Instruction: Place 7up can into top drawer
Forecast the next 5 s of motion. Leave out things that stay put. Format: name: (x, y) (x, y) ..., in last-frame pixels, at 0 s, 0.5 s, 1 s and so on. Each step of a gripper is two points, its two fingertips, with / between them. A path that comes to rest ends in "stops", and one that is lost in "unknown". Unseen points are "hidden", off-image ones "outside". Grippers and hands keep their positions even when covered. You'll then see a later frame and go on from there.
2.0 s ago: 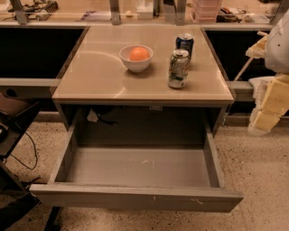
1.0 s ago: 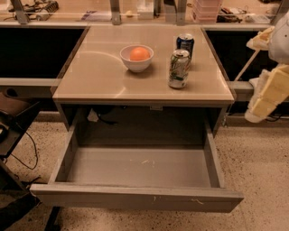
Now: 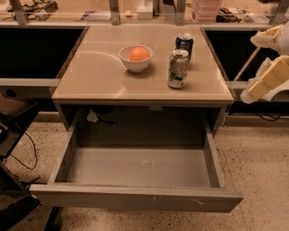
green and silver 7up can: (179, 69) (179, 69) (179, 69) (179, 69) (179, 69) (179, 69) (179, 69) (176, 69) (169, 69) (166, 70) (159, 72)
robot gripper with yellow fingers: (244, 97)/(252, 40) (231, 86)/(241, 42) (214, 79)/(228, 43) (195, 75)/(214, 43) (175, 70)/(200, 43) (170, 75)/(191, 49) (166, 80)/(182, 56) (160, 81)/(177, 58) (148, 83)/(165, 61) (148, 80)/(162, 63) (151, 76)/(157, 67)

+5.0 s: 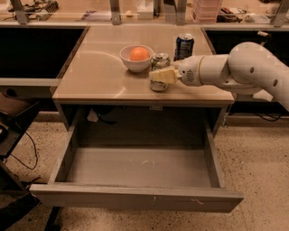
green and silver 7up can: (159, 72) (158, 72) (157, 72) (195, 61) (235, 54) (232, 59) (231, 63) (242, 57) (240, 58) (225, 74) (197, 114)
robot gripper with yellow fingers: (151, 76)/(157, 67) (152, 75)/(157, 67) (153, 75)/(158, 67) (192, 65)/(196, 57) (233, 59)/(236, 48) (231, 64)/(234, 53) (230, 69)/(233, 57) (239, 72)/(244, 51) (238, 76)/(242, 51) (223, 91)/(228, 66) (196, 128)/(200, 105)

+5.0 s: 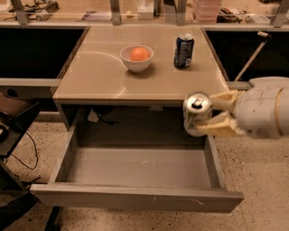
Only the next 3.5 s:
green and silver 7up can: (197, 114) (188, 131) (179, 140) (170, 145) (166, 145) (161, 148) stops
robot gripper with yellow fingers: (196, 128)/(200, 105) (185, 146)/(189, 123) (177, 154)/(179, 133) (169, 156)/(171, 138) (165, 156)/(166, 138) (161, 156)/(161, 141) stops

